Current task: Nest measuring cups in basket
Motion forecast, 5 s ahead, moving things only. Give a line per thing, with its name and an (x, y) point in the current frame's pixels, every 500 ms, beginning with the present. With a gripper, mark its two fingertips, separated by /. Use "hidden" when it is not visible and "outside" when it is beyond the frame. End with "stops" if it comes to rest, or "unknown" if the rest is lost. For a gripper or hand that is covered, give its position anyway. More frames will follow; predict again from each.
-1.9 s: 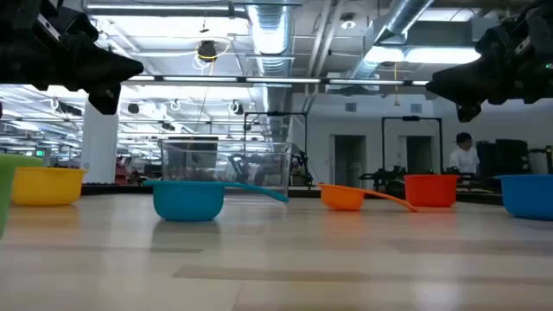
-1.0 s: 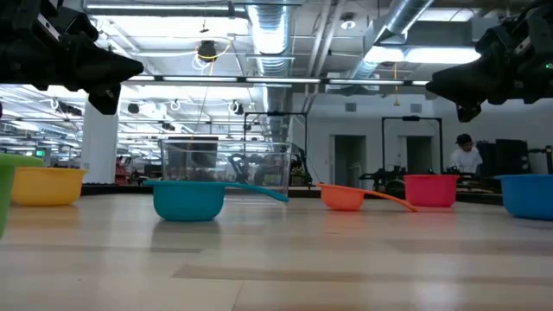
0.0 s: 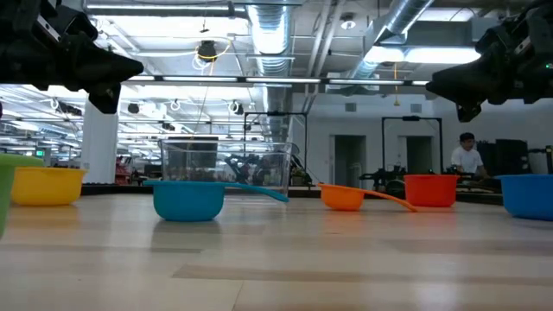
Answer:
robot's left gripper: (140, 71)/(140, 71) (144, 72)/(144, 72) (150, 77)/(150, 77) (150, 81)/(150, 81) (150, 82)/(150, 82) (143, 40)/(143, 40) outside outside (235, 28)/(235, 28) (157, 87)/(157, 87) (81, 143)/(81, 143)
robot's right gripper: (433, 80)/(426, 90) (433, 81)/(426, 90) (431, 76)/(425, 86) (430, 71)/(424, 83) (421, 76)/(421, 90) (430, 36)/(426, 51) outside/(420, 1) outside outside/(381, 12) (376, 10)/(376, 22) (363, 31)/(364, 42)

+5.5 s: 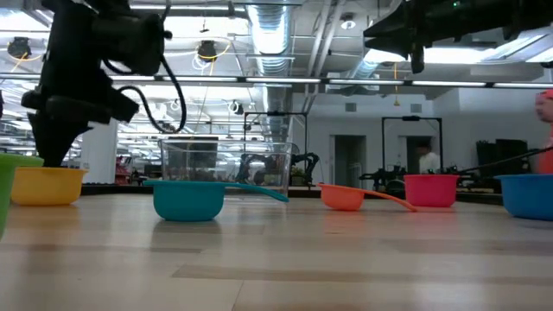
yellow measuring cup: (45, 186) (130, 187) (168, 190) stops
teal measuring cup: (194, 199) (197, 199) (228, 196) (233, 203) stops
red measuring cup: (430, 190) (430, 190) (430, 190) (430, 190) (430, 190) (430, 190) (422, 180) (380, 128) (338, 77) (273, 59) (225, 76)
robot's left gripper: (50, 170)/(50, 170) (152, 160)/(152, 160) (117, 106)/(117, 106) (92, 91)/(92, 91) (103, 91)/(103, 91) (106, 98)/(106, 98) (108, 98)/(108, 98) (111, 97)/(111, 97) (103, 98)/(103, 98) (99, 94)/(99, 94) (98, 94)/(98, 94)
robot's right gripper: (362, 32)/(363, 43) (362, 32)/(363, 43) (363, 42)/(365, 53) (393, 98)/(398, 105) (422, 144)/(425, 143) (437, 170)/(433, 170) (450, 182)/(441, 180) (435, 199)/(434, 197) (333, 91)/(333, 92) outside (203, 61)/(204, 62)

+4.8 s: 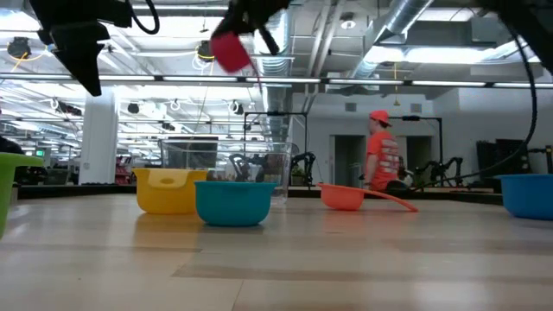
red measuring cup: (232, 54) (226, 107) (233, 140) (228, 154) (213, 173) (207, 181) stops
blue measuring cup: (536, 196) (536, 196) (536, 196) (536, 196) (536, 196) (536, 196) (536, 196) (536, 196) (538, 196) (547, 194) (551, 195)
robot's right gripper: (211, 36)/(212, 37) (197, 105)/(198, 106) (209, 137)/(211, 138) (207, 138)/(215, 142) (204, 137)/(220, 145) (275, 65)/(284, 70) (378, 57)/(384, 59) (475, 138)/(485, 142) (522, 173)/(533, 174) (536, 194)/(545, 192) (549, 122)/outside

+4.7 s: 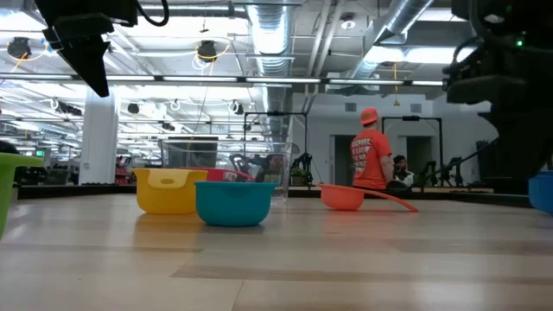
blue measuring cup: (551, 194) (551, 196) (521, 196) (483, 195) (446, 194) (438, 194) stops
robot's left gripper: (105, 95)/(105, 95) (106, 95)/(106, 95) (106, 95)/(106, 95) (106, 95)/(106, 95) (105, 95)/(105, 95) (107, 94)/(107, 94) (107, 94)/(107, 94) (111, 93)/(111, 93) (113, 93)/(113, 93) stops
robot's right gripper: (519, 181)/(529, 180) outside outside (471, 192)/(473, 192) (405, 122)/(407, 124) (359, 157)/(360, 157) (397, 174)/(397, 174) (446, 134)/(447, 135) (436, 129)/(436, 129) (435, 179)/(435, 179) (497, 196)/(498, 196)

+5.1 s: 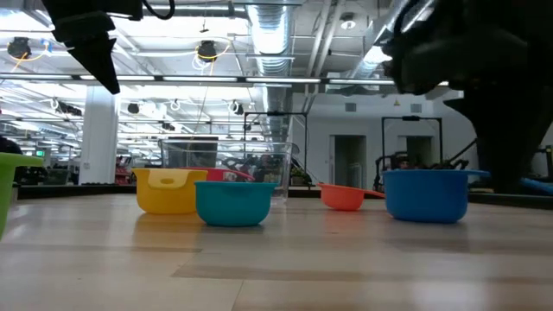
blue measuring cup: (435, 194) (438, 194) (438, 194) (438, 194) (438, 194) (438, 194) (438, 194) (407, 188) (316, 134) (225, 79) (206, 122)
robot's left gripper: (117, 92)/(117, 92) (120, 93)/(120, 93) (118, 94)/(118, 94) (128, 93)/(128, 93) (138, 89)/(138, 89) (140, 88)/(140, 88) (139, 89)/(139, 89) (138, 89)/(138, 89) (120, 95)/(120, 95) stops
robot's right gripper: (506, 193)/(507, 192) (463, 144)/(464, 144) (387, 90)/(388, 91) (424, 109)/(427, 105) (422, 110)/(431, 118) (428, 149)/(428, 155) (425, 188)/(425, 191) (398, 197)/(398, 197) (281, 60)/(281, 61) (231, 80)/(231, 80) (209, 120)/(209, 120)

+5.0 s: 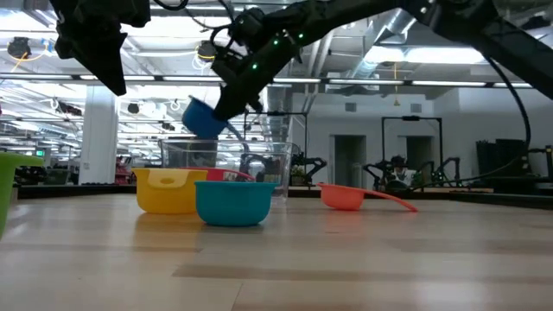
blue measuring cup: (206, 122) (207, 132) (209, 155) (207, 178) (207, 178) (207, 178) (207, 178) (207, 178) (207, 178) (205, 177) (200, 177)
robot's right gripper: (209, 120)/(209, 120) (211, 132)/(211, 132) (210, 132)/(215, 134) (209, 132)/(215, 134) (228, 145)/(229, 145) (223, 158)/(223, 158) (230, 160)/(230, 160) (233, 161)/(233, 161) (238, 164)/(238, 164) (237, 174)/(238, 174) (226, 171)/(226, 171)

